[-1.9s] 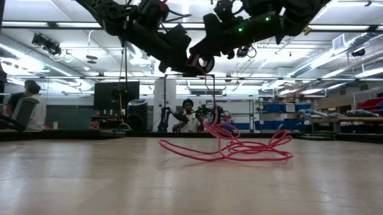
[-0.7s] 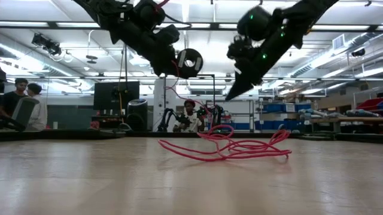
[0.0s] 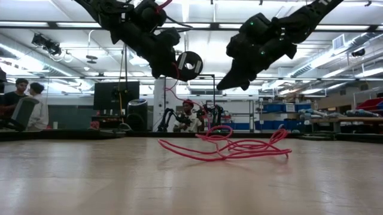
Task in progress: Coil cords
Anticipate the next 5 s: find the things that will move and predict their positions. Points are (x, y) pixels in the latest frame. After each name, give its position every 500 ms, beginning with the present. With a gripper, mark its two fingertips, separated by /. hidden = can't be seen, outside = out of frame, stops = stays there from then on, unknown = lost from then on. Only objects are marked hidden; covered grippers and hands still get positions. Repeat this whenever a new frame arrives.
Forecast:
black spool: (189, 65) (181, 56) (178, 51) (181, 44) (182, 38) (185, 38) (190, 49) (194, 60) stops
robot's left gripper: (187, 80)/(187, 80) (178, 71)/(178, 71) (178, 66)/(178, 66) (182, 60)/(182, 59) (184, 55)/(184, 55) (190, 52)/(190, 52) (184, 62)/(186, 61) (177, 62)/(180, 60) stops
robot's right gripper: (218, 88)/(218, 88) (213, 74)/(213, 75) (201, 53)/(201, 55) (196, 42)/(196, 45) (193, 33)/(193, 35) (194, 38)/(194, 38) (196, 47)/(196, 47) (201, 59)/(201, 59) stops

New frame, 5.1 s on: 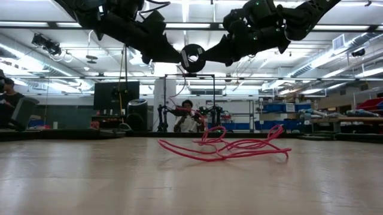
red cord: (227, 141) (226, 141) (226, 141) (226, 141) (226, 141) (227, 141) (227, 140) (228, 140) (226, 138) (221, 134) (213, 130)
black spool: (193, 58) (193, 58) (191, 61) (191, 64) (191, 62) (193, 56) (195, 50) (195, 48) (188, 56) (179, 63) (184, 63)
robot's left gripper: (179, 61)/(182, 59) (187, 56)/(188, 54) (194, 54)/(194, 54) (190, 62)/(190, 62) (191, 59)/(191, 59) (193, 53)/(193, 53) (194, 45)/(194, 45) (195, 42)/(195, 42) (190, 50)/(190, 50) (178, 59)/(178, 59) (184, 59)/(184, 59)
robot's right gripper: (200, 57)/(200, 57) (200, 58)/(200, 58) (199, 56)/(199, 57) (214, 48)/(214, 51) (210, 75)/(211, 80) (183, 88)/(185, 93) (182, 83)/(184, 87) (183, 83)/(183, 84) (195, 97)/(195, 97) (207, 59)/(207, 59) (187, 42)/(187, 42)

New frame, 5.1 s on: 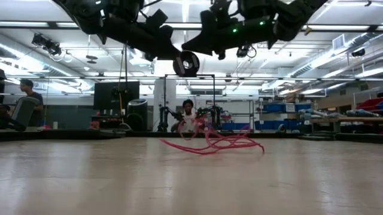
black spool: (186, 64) (188, 60) (189, 59) (188, 54) (187, 48) (190, 39) stops
robot's left gripper: (185, 59)/(185, 59) (186, 52)/(186, 52) (188, 53)/(188, 53) (184, 51)/(184, 51) (186, 43)/(186, 43) (189, 34)/(189, 34) (188, 33)/(188, 33) stops
robot's right gripper: (183, 46)/(183, 46) (180, 68)/(180, 68) (184, 84)/(186, 84) (195, 88)/(196, 89) (199, 90)/(199, 91) (204, 88)/(203, 90) (198, 73)/(198, 76) (194, 69)/(195, 72) (187, 59)/(188, 63) (178, 66)/(180, 69) (186, 82)/(186, 82)

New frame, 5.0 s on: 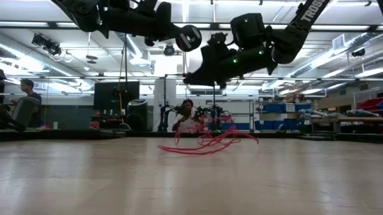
red cord: (207, 129) (212, 129) (215, 121) (210, 123) (207, 124) (206, 123) (205, 122) stops
black spool: (189, 38) (189, 51) (187, 58) (192, 57) (196, 52) (196, 43) (197, 36) (196, 36) (197, 32) stops
robot's left gripper: (186, 33)/(186, 33) (187, 45)/(187, 45) (185, 52)/(185, 52) (190, 58)/(190, 58) (194, 45)/(194, 45) (193, 36)/(193, 36) (193, 33)/(193, 33) (193, 32)/(193, 32) (192, 29)/(192, 29) (192, 25)/(192, 25) (191, 22)/(191, 22)
robot's right gripper: (186, 82)/(186, 82) (210, 79)/(210, 79) (207, 46)/(207, 46) (192, 46)/(192, 46) (187, 58)/(188, 59) (190, 72)/(191, 73) (192, 75)/(193, 76) (195, 82)/(196, 83) (193, 77)/(194, 78) stops

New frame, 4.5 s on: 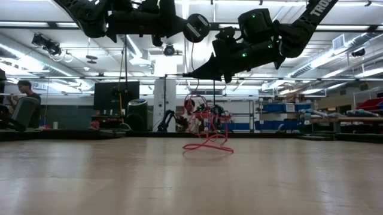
red cord: (206, 119) (207, 120) (210, 122) (214, 121) (213, 121) (209, 122) (204, 123) (200, 124) stops
black spool: (196, 29) (196, 29) (196, 37) (192, 50) (188, 62) (189, 61) (192, 58) (195, 55) (194, 55) (192, 55) (193, 52)
robot's left gripper: (192, 25)/(192, 25) (191, 22)/(191, 22) (192, 31)/(192, 31) (190, 46)/(190, 46) (186, 56)/(186, 56) (187, 59)/(187, 59) (191, 51)/(191, 51) (191, 51)/(191, 51) (191, 50)/(191, 50) (188, 51)/(188, 51) (189, 47)/(189, 47)
robot's right gripper: (192, 75)/(193, 76) (194, 76)/(194, 76) (202, 88)/(202, 88) (215, 73)/(215, 73) (208, 60)/(208, 60) (199, 43)/(199, 43) (197, 46)/(197, 46) (182, 63)/(182, 63) (191, 74)/(192, 75) (198, 80)/(199, 81) (194, 97)/(196, 98)

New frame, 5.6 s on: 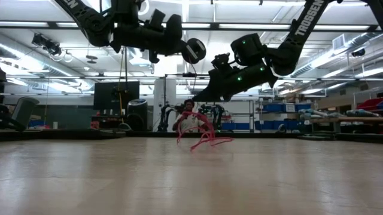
red cord: (199, 125) (205, 127) (207, 126) (208, 124) (201, 120) (193, 119) (186, 121) (182, 122) stops
black spool: (194, 51) (194, 64) (190, 74) (186, 81) (185, 82) (186, 79) (190, 68) (194, 60) (195, 58) stops
robot's left gripper: (190, 47)/(190, 47) (192, 59)/(192, 59) (187, 69)/(187, 69) (186, 74)/(186, 74) (183, 77)/(183, 77) (184, 75)/(184, 75) (187, 62)/(187, 62) (190, 57)/(190, 57) (190, 57)/(190, 57) (192, 53)/(192, 53) (191, 60)/(191, 60)
robot's right gripper: (194, 100)/(194, 100) (205, 103)/(205, 103) (214, 96)/(214, 96) (218, 85)/(218, 85) (211, 67)/(211, 67) (204, 57)/(204, 57) (192, 56)/(192, 56) (192, 56)/(192, 56) (190, 60)/(190, 60) (189, 65)/(189, 65) (201, 85)/(202, 85)

